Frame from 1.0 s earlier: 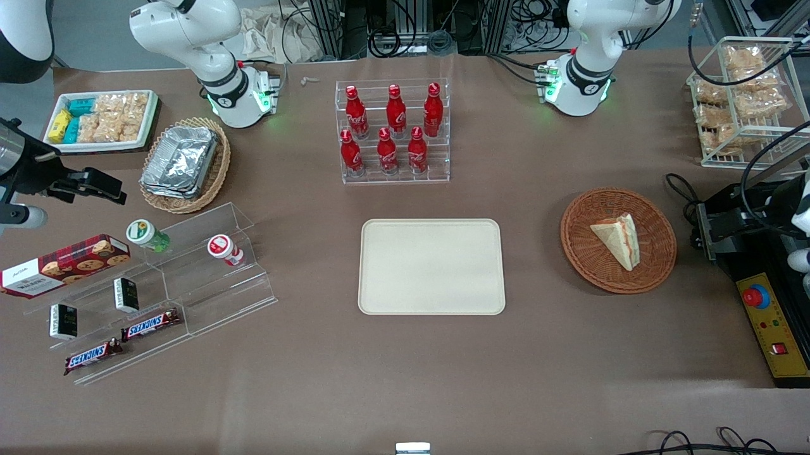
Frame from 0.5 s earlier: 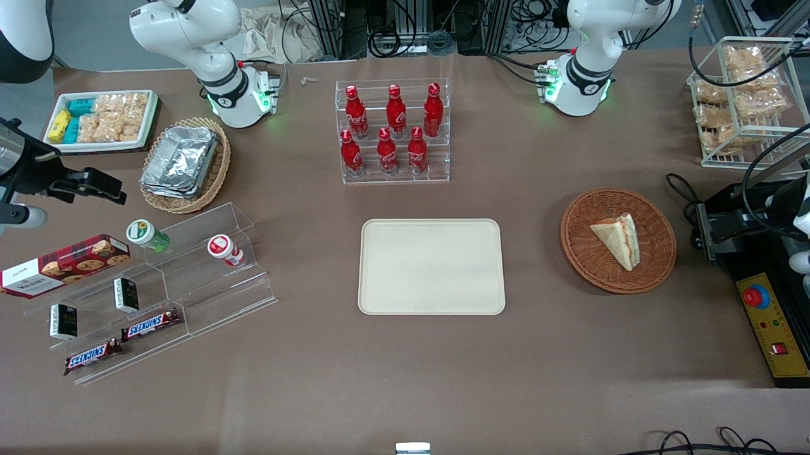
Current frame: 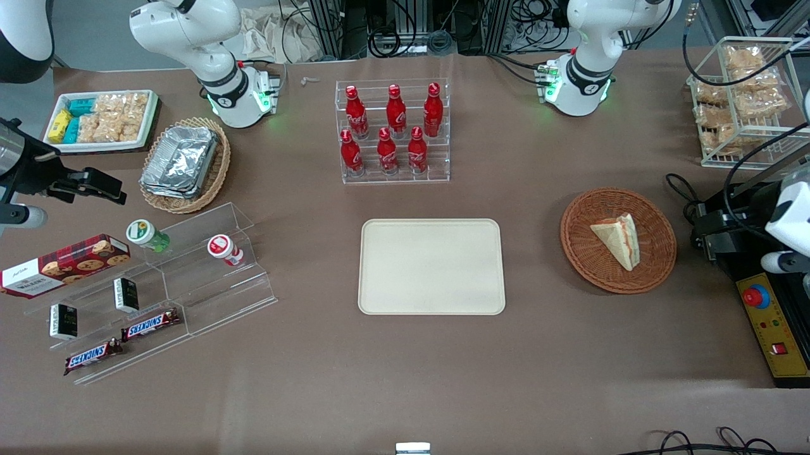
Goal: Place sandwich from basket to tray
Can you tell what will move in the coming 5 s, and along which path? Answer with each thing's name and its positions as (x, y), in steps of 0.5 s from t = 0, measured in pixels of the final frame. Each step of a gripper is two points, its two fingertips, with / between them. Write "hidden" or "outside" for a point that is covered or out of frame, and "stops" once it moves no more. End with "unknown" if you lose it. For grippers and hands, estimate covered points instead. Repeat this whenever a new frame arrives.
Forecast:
triangular sandwich: (618, 240) (618, 240) (618, 240) (618, 241) (618, 242) (618, 244) (620, 246) (623, 247) (612, 248) (565, 253) (522, 261)
gripper: (698, 234)/(749, 228) (667, 226)/(711, 216) (638, 223)/(675, 210) (619, 231)/(650, 214) (604, 237)/(633, 219) (604, 234)/(632, 217) (613, 236)/(624, 228) (622, 234)/(630, 228) (613, 232)/(620, 229) (559, 237)/(565, 235) (511, 235)/(518, 235)

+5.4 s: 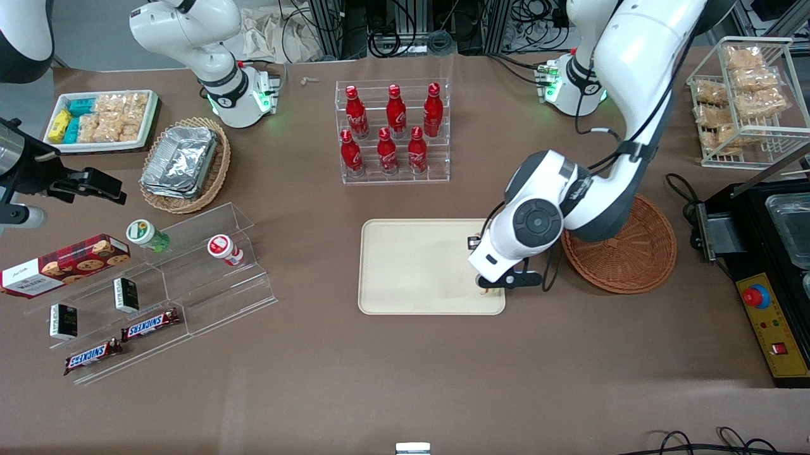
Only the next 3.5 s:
gripper: (488, 247)/(494, 247) (484, 256)/(490, 256) (479, 258)/(495, 258) (500, 263)/(539, 259) (575, 256)/(621, 253) (659, 246)/(709, 246) (684, 245)/(734, 239) (682, 245)/(733, 239)

